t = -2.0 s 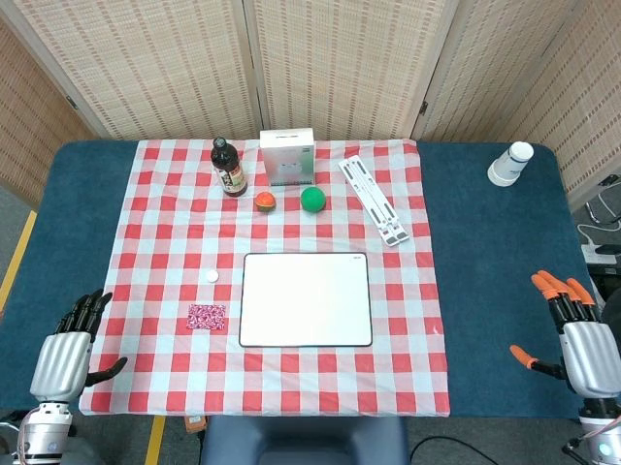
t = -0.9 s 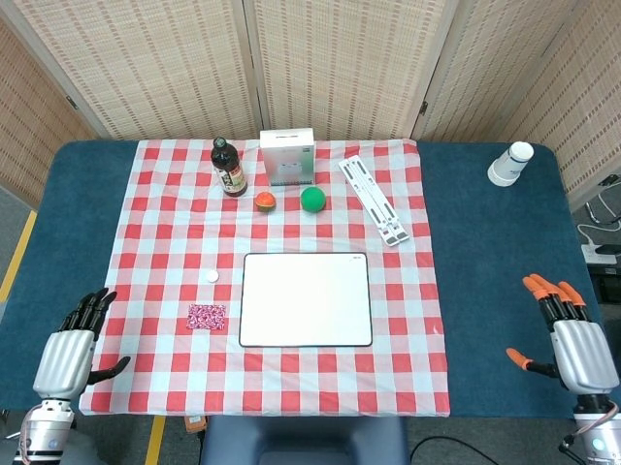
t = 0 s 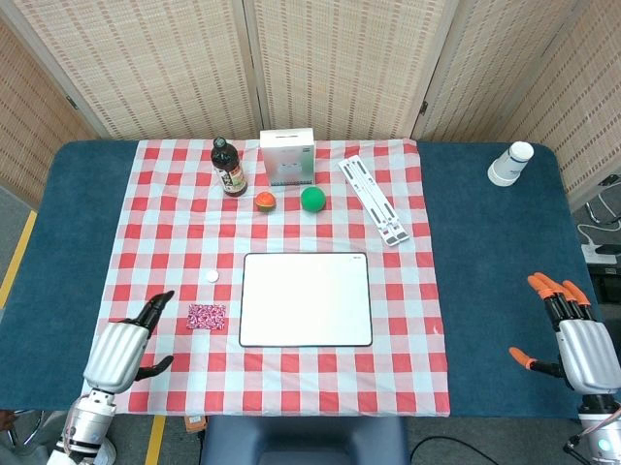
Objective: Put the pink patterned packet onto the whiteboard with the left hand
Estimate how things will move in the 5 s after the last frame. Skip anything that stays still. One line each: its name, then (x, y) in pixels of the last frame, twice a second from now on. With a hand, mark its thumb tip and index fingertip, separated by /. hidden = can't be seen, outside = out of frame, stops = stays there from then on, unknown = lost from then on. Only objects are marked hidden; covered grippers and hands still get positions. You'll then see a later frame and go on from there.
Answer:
pink patterned packet: (207, 317) (207, 317) (207, 317) (207, 317) (207, 317) (207, 317) (207, 317) (207, 317) (212, 314) (239, 300) (288, 291)
left robot hand: (173, 357)/(174, 292) (213, 368)/(230, 313) (232, 347)/(249, 299) (221, 334)/(236, 289) (208, 333)/(217, 295) (203, 333)/(211, 299) (201, 332)/(208, 301) (201, 331)/(207, 303) (206, 328)/(211, 300) (232, 314)/(238, 286) (280, 305)/(287, 276)
right robot hand: (510, 349)/(529, 277) (512, 350)/(530, 278) (516, 350)/(535, 277) (517, 348)/(537, 276) (515, 348)/(534, 275) (516, 347)/(535, 275) (515, 348)/(533, 276) (514, 349)/(531, 276) (514, 350)/(531, 276) (517, 350)/(534, 276) (523, 349)/(545, 276)

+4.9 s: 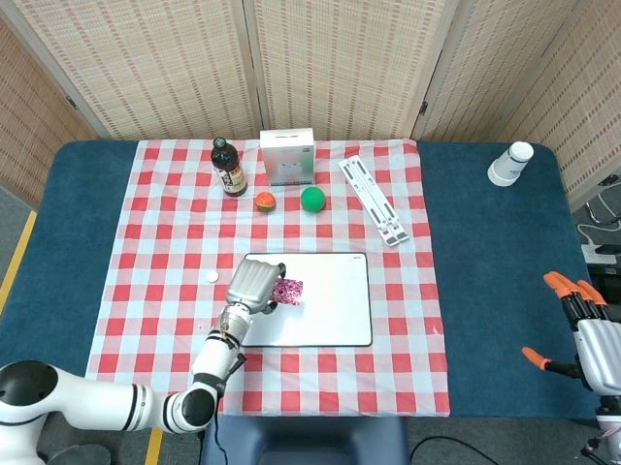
pink patterned packet: (283, 291) (307, 294) (291, 293) stops
small white round magnet: (213, 276) (213, 276) (213, 276) hidden (213, 276) (213, 276) (213, 276) (213, 276) (212, 275) (233, 272) (276, 280)
left robot hand: (276, 304)/(282, 276) (300, 306)/(307, 277) (287, 303)/(293, 270) (246, 295)/(250, 263) (217, 286)/(221, 260) (213, 286)/(215, 264) (212, 284)/(213, 267) (213, 284)/(213, 268) (211, 282)/(213, 267) (232, 279)/(233, 264) (274, 287)/(277, 272)

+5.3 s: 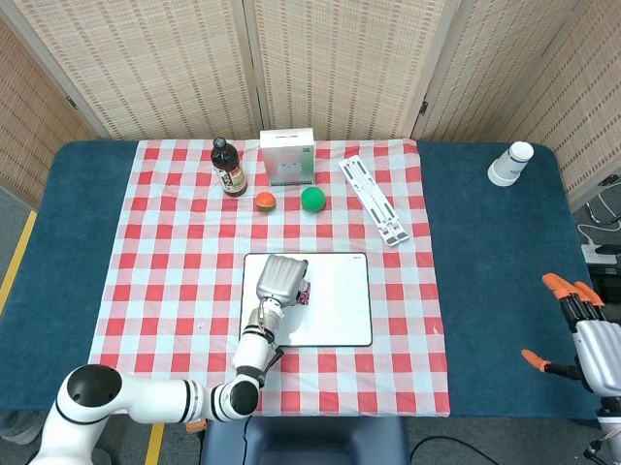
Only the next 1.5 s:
left robot hand: (300, 293)/(303, 276) (294, 296)/(297, 280) (289, 296)/(293, 276) (278, 287)/(284, 258)

